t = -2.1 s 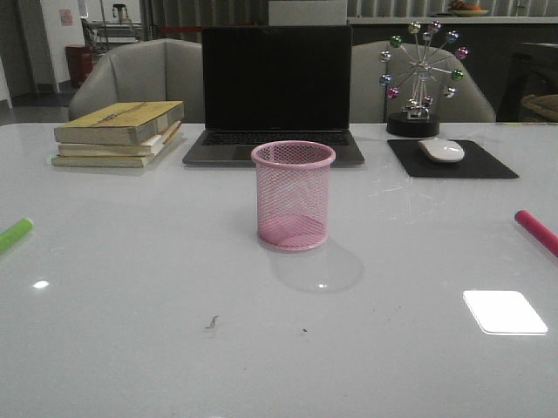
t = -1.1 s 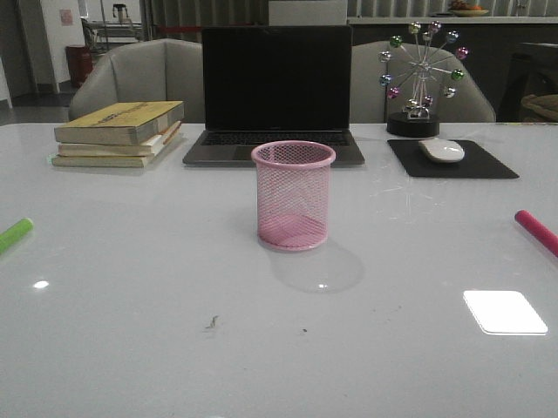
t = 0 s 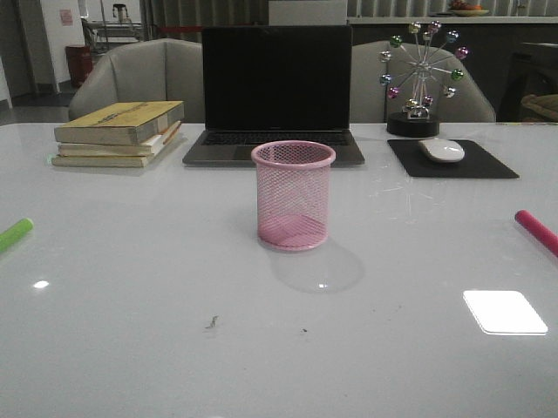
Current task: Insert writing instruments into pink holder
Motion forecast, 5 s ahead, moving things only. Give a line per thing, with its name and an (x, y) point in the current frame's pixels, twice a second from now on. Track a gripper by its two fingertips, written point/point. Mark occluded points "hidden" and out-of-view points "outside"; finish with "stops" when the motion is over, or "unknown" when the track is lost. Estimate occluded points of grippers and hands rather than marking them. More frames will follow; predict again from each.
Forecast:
pink marker pen: (541, 234) (541, 234) (541, 234) (541, 234) (541, 234) (541, 234) (541, 234) (541, 234) (541, 234) (541, 233) (528, 198)
robot's right gripper: outside outside outside outside outside outside outside outside (547, 255)/outside (553, 262)/outside (539, 239)/outside

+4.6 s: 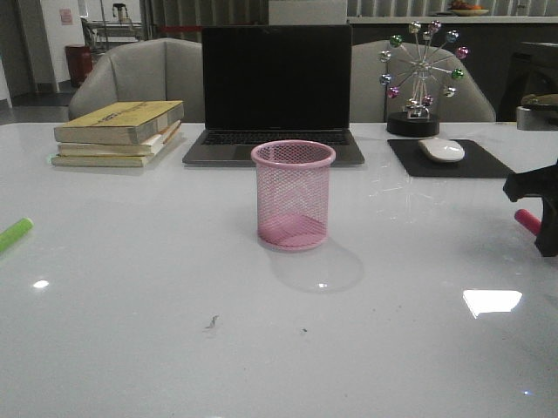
pink marker pen: (541, 233) (514, 153) (399, 39) (281, 60) (278, 99) (291, 180) stops
robot's right gripper: (554, 267)/outside (525, 192)/(552, 193) outside (274, 91)/(297, 88) (273, 116)/(295, 113) (271, 140)/(298, 135) outside outside outside outside outside

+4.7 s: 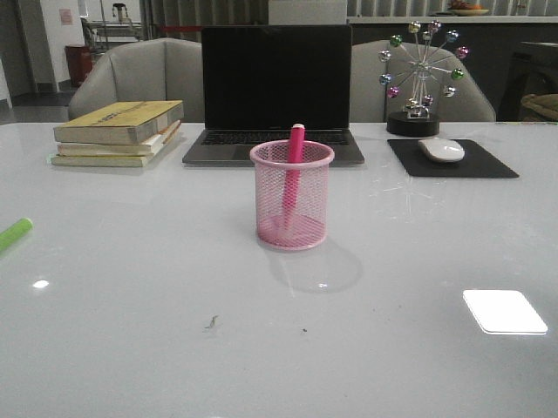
green marker pen: (11, 237) (11, 237) (11, 237) (11, 237) (11, 237) (12, 237) (17, 238) (71, 122) (145, 7) (277, 10) (300, 57)
robot's left gripper: outside outside outside outside/(8, 217) outside/(5, 249) outside/(3, 265) outside (24, 168)/(42, 170) outside outside (307, 82)/(322, 79)

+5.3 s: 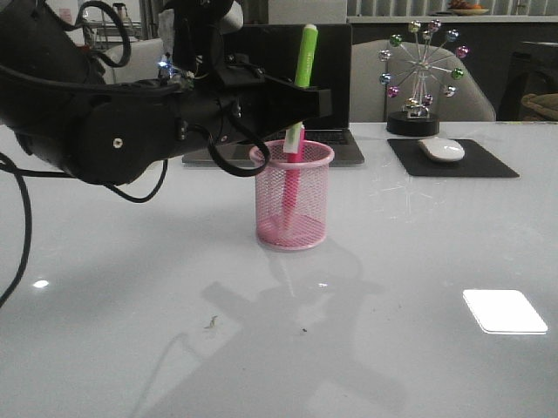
pink marker pen: (292, 181) (289, 181) (281, 178) (290, 178) stops
green marker pen: (301, 89) (298, 119) (300, 181) stops
robot's left gripper: (299, 104)/(314, 102) (302, 126)/(317, 125) (297, 123)/(328, 121) outside outside outside outside outside outside outside outside

